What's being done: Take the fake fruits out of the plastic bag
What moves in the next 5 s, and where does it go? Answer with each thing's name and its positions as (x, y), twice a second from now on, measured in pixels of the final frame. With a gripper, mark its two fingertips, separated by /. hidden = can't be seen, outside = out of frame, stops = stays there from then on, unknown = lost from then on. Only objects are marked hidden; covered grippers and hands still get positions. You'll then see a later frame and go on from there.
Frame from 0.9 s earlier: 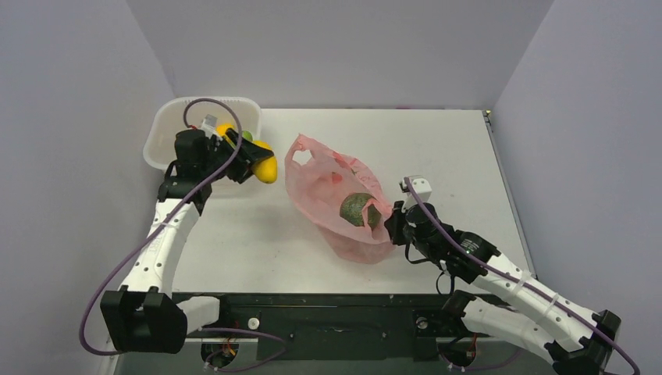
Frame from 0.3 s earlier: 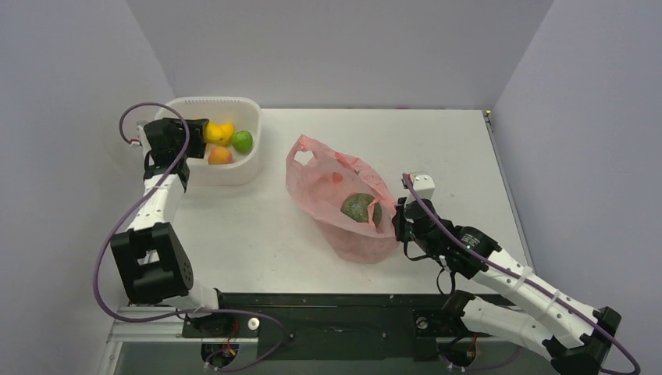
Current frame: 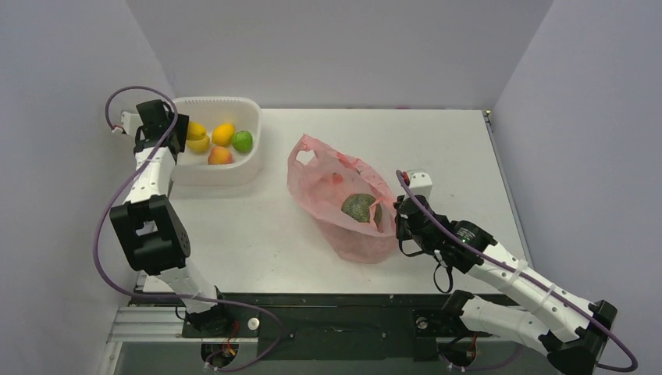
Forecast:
yellow fake mango: (195, 133) (192, 148) (193, 154) hidden hidden hidden hidden (191, 175) stops
green fake melon with stem: (360, 209) (361, 209) (362, 208) (362, 209) (362, 210) (359, 207) (326, 192) (318, 194) (328, 201) (333, 203) (338, 205)
pink plastic bag: (342, 200) (345, 199) (350, 199) (350, 198) (350, 198) (344, 196) (320, 186) (326, 199) (333, 207) stops
robot's left gripper: (183, 137)/(186, 121) (178, 157)/(184, 142) (181, 160)/(187, 147) (180, 164)/(190, 148) (182, 159)/(194, 142) (232, 186)/(250, 172) (229, 206)/(249, 193) (282, 218)/(298, 212) (317, 212)/(339, 216) (337, 216)/(350, 219) (339, 226)/(350, 228)
robot's right gripper: (397, 219)/(399, 219) (402, 219)/(404, 219) (410, 218)/(413, 217) (410, 218)/(412, 217) (402, 217)/(405, 217) (380, 210)/(382, 210) (327, 169)/(329, 167) (371, 237)/(373, 236) (370, 227)/(373, 226) (374, 227)/(377, 227) (377, 229)/(380, 229)

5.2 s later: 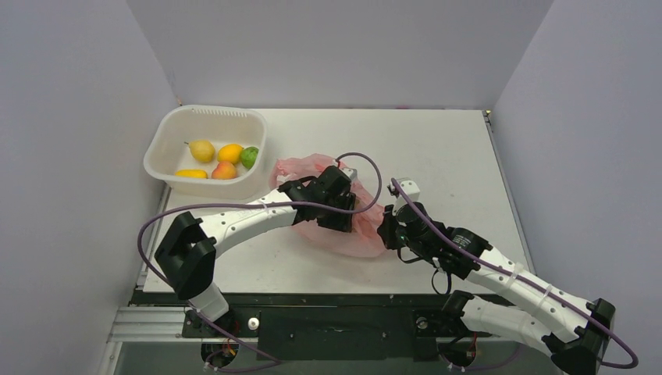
green fake melon with stem: (340, 206) hidden (340, 206) (330, 202) (333, 189) (296, 140) (234, 116) (207, 134) (209, 153) stops
pink plastic bag: (331, 206) (331, 207) (335, 209) (340, 209) (344, 202) (370, 190) (406, 183) (413, 184) stops
robot's left gripper: (340, 227)/(350, 230) (345, 233)/(352, 235) (355, 216)/(357, 217) (340, 199)/(342, 200) (340, 188)/(342, 188) (300, 110)/(302, 110) (223, 85)/(225, 83) (206, 112)/(207, 110) (205, 132)/(211, 123) (199, 132)/(208, 120) (217, 114)/(234, 106)
robot's right gripper: (378, 230)/(381, 229) (380, 229)/(382, 228) (381, 228)/(383, 227) (391, 220)/(394, 220) (390, 221)/(393, 220) (419, 211)/(421, 211) (434, 217)/(451, 221) (443, 195)/(475, 202) (454, 193)/(486, 201) (456, 190)/(488, 198) (473, 180)/(508, 191)

